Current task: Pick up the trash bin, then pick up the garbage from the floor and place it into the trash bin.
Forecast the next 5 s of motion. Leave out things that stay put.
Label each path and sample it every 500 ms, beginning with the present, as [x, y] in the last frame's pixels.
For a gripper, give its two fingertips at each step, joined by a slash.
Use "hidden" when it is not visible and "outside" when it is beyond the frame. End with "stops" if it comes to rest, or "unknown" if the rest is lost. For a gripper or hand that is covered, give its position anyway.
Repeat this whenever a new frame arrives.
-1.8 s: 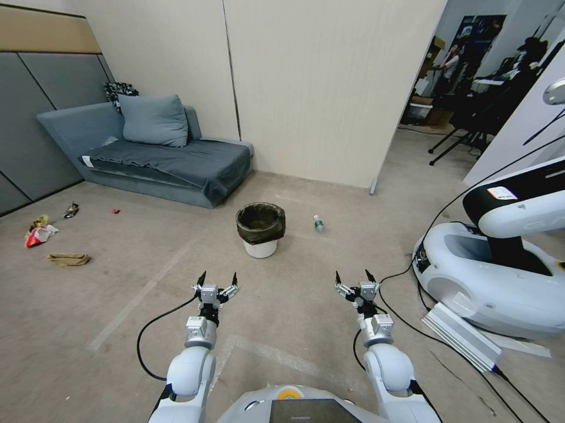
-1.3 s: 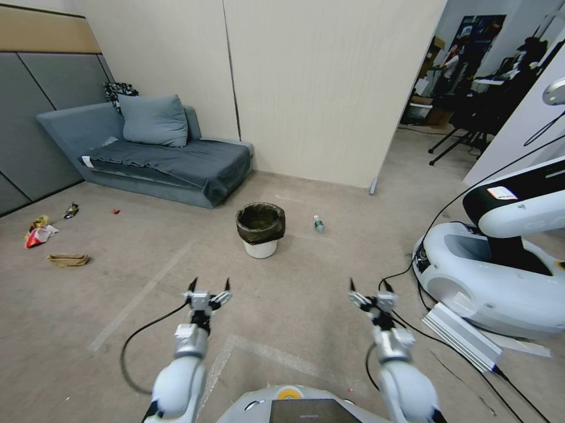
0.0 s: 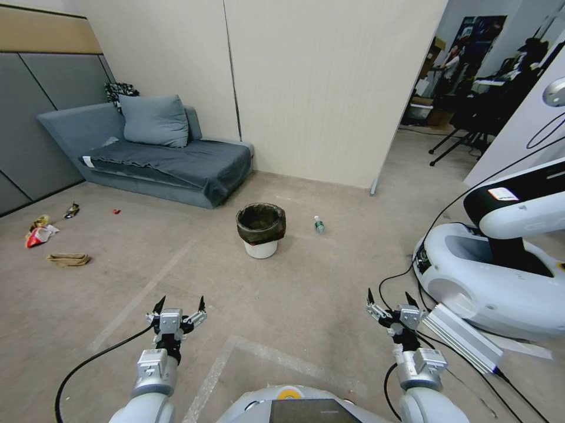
white trash bin with black liner: [260, 230] [260, 236] [260, 244] [259, 252] [257, 263] [256, 274] [255, 286] [254, 298] [253, 305] stops
plastic bottle with green label: [319, 224] [320, 230] [322, 236] [324, 242] [326, 251] [329, 260] [331, 269] [333, 277] [335, 282] stops
brown paper bag: [69, 259] [61, 267] [52, 276] [41, 286] [26, 301] [11, 316] [5, 330] [2, 343] [0, 352] stops
robot's left gripper: [167, 299]/[204, 298] [168, 298]/[204, 297] [168, 298]/[205, 297] [167, 298]/[203, 298] [167, 298]/[204, 297] [167, 298]/[204, 297] [167, 298]/[204, 297] [170, 297]/[206, 297] [183, 283]/[215, 285] [206, 286]/[233, 287] [219, 285]/[244, 287]

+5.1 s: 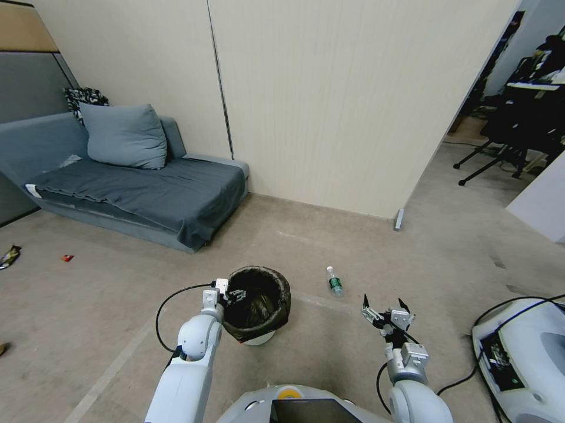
white trash bin with black liner: [253, 305] [253, 305] [251, 303] [252, 302] [251, 297] [245, 288] [240, 284] [243, 284] stops
plastic bottle with green label: [335, 282] [335, 282] [335, 282] [335, 282] [335, 282] [335, 282] [335, 282] [335, 284] [338, 294] [341, 304] [343, 309]
robot's left gripper: [220, 286]/[245, 287] [214, 287]/[239, 288] [214, 290]/[237, 290] [223, 290]/[231, 290] [225, 286]/[229, 286] [216, 267]/[217, 268] [208, 263]/[210, 263] [207, 269]/[209, 269] stops

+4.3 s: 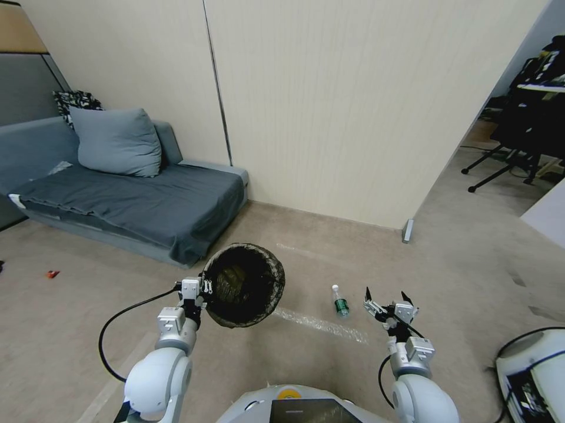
white trash bin with black liner: [244, 286] [246, 285] [248, 284] [250, 284] [249, 284] [248, 284] [248, 284] [248, 284] [250, 285] [252, 289] [252, 294]
plastic bottle with green label: [341, 302] [342, 307] [344, 312] [345, 317] [345, 317] [344, 317] [345, 318] [347, 315] [349, 290] [332, 266] [297, 262]
robot's left gripper: [209, 270]/[211, 270] [209, 270]/[211, 270] [211, 268]/[213, 268] [216, 267]/[218, 267] [216, 266]/[217, 267] [215, 267]/[217, 267] [215, 266]/[216, 266] [215, 267]/[217, 267] [217, 267]/[218, 267] [220, 271]/[221, 272] [222, 276]/[223, 276]
robot's right gripper: [400, 293]/[366, 289] [398, 294]/[365, 290] [382, 288]/[355, 286] [364, 300]/[342, 298] [353, 306]/[334, 305] [349, 311]/[330, 311] [345, 314]/[335, 315] [343, 316]/[337, 316] [348, 275]/[341, 276] [332, 247]/[324, 250] [275, 247]/[267, 253]

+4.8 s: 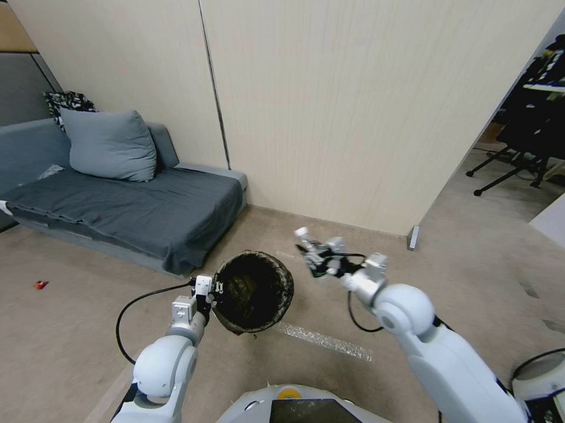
plastic bottle with green label: [313, 256] [271, 272] [262, 286] [260, 300] [257, 305] [257, 303] [255, 301] [254, 298] [252, 297] [252, 301] [251, 302]
brown paper bag: hidden hidden hidden hidden hidden hidden hidden hidden [11, 347] [74, 293] [144, 253]
robot's right gripper: [299, 242]/[291, 247] [257, 256]/[250, 263] [257, 276]/[248, 284] [267, 269]/[246, 288] [279, 252]/[254, 270] [340, 231]/[311, 242] [397, 262]/[361, 266] [406, 283]/[368, 284] stops

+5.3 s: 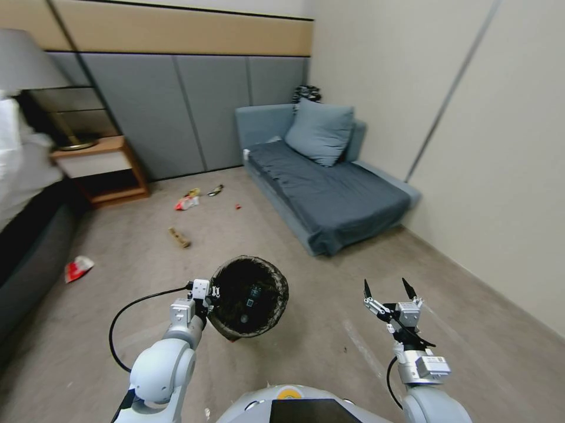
white trash bin with black liner: [247, 297] [247, 297] [247, 297] [245, 296] [242, 296] [237, 298] [231, 299] [228, 300] [231, 298] stops
plastic bottle with green label: [251, 302] [251, 302] [251, 302] [250, 301] [245, 300] [240, 302] [235, 304] [231, 306] [236, 304] [234, 302] [233, 299]
brown paper bag: [179, 237] [222, 225] [262, 220] [271, 219] [271, 219] [270, 237] [269, 254] [268, 278] [269, 299] stops
robot's left gripper: [217, 279]/[219, 279] [217, 279]/[218, 279] [217, 279]/[218, 279] [215, 279]/[216, 279] [210, 279]/[211, 279] [207, 280]/[209, 280] [200, 282]/[202, 282] [196, 284]/[197, 284] [199, 282]/[200, 282] [196, 281]/[198, 281] [195, 278]/[196, 278]
robot's right gripper: [401, 280]/[364, 281] [398, 280]/[361, 281] [397, 281]/[361, 282] [396, 283]/[361, 284] [397, 285]/[361, 285] [397, 285]/[361, 286] [395, 284]/[360, 285] [395, 285]/[360, 286] [393, 285]/[358, 286] [381, 281]/[349, 282] [359, 272]/[330, 276]

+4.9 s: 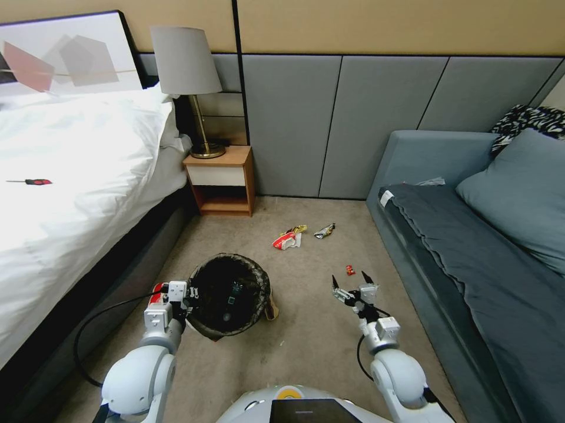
white trash bin with black liner: [228, 295] [230, 293] [231, 290] [225, 289] [222, 286] [222, 284] [222, 285] [223, 285] [224, 285] [228, 287] [232, 289]
plastic bottle with green label: [233, 300] [235, 296] [236, 294] [231, 294] [228, 290] [228, 288] [229, 288] [229, 288] [230, 289] [233, 292] [237, 294]
brown paper bag: [269, 302] [269, 302] [269, 302] [269, 302] [269, 302] [271, 301] [270, 302] [273, 298] [281, 287] [292, 265] [304, 244]
robot's left gripper: [195, 279]/[196, 279] [198, 275]/[199, 275] [198, 273]/[200, 273] [191, 272]/[192, 272] [188, 268]/[190, 268] [188, 267]/[190, 267] [188, 268]/[190, 268] [189, 268]/[190, 268] [190, 268]/[191, 269] [191, 268]/[193, 268] [195, 269]/[197, 269]
robot's right gripper: [361, 273]/[333, 277] [345, 272]/[321, 278] [321, 276]/[300, 284] [298, 281]/[281, 294] [284, 294]/[268, 309] [282, 301]/[267, 315] [281, 303]/[266, 315] [275, 307]/[270, 312] [279, 302]/[279, 302] [304, 282]/[304, 282] [322, 262]/[322, 262]

